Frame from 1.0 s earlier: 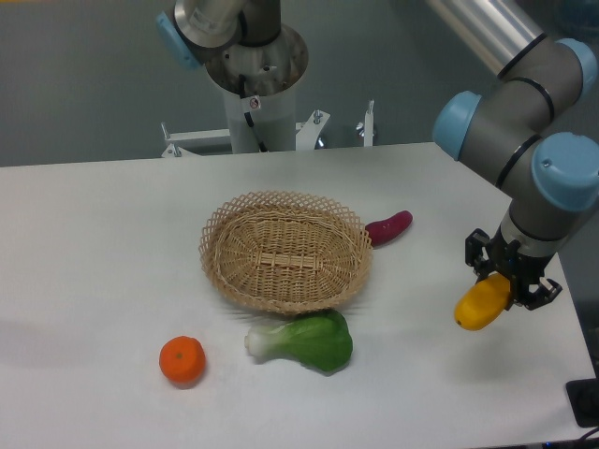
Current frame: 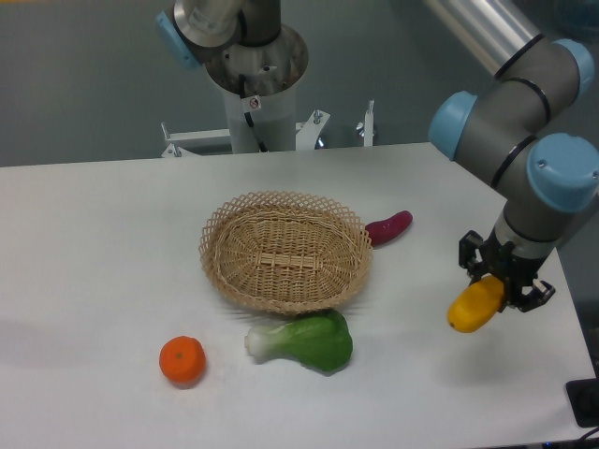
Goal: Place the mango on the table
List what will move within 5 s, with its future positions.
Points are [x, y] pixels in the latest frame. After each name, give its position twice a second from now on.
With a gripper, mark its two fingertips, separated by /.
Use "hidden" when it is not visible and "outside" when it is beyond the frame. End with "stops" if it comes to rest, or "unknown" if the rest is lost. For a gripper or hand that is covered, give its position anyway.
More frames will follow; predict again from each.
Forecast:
yellow mango: [477, 303] [418, 315] [314, 338] [233, 315] [151, 292] [139, 284] [140, 290] stops
gripper: [496, 301]/[483, 291] [438, 313]/[425, 302] [339, 337]/[326, 325] [218, 324]/[208, 307] [149, 297]/[142, 280] [153, 291]/[146, 271] [161, 305]/[147, 267] [177, 321]/[159, 278] [310, 337]/[273, 301] [416, 325]/[371, 291] [483, 313]/[437, 276]

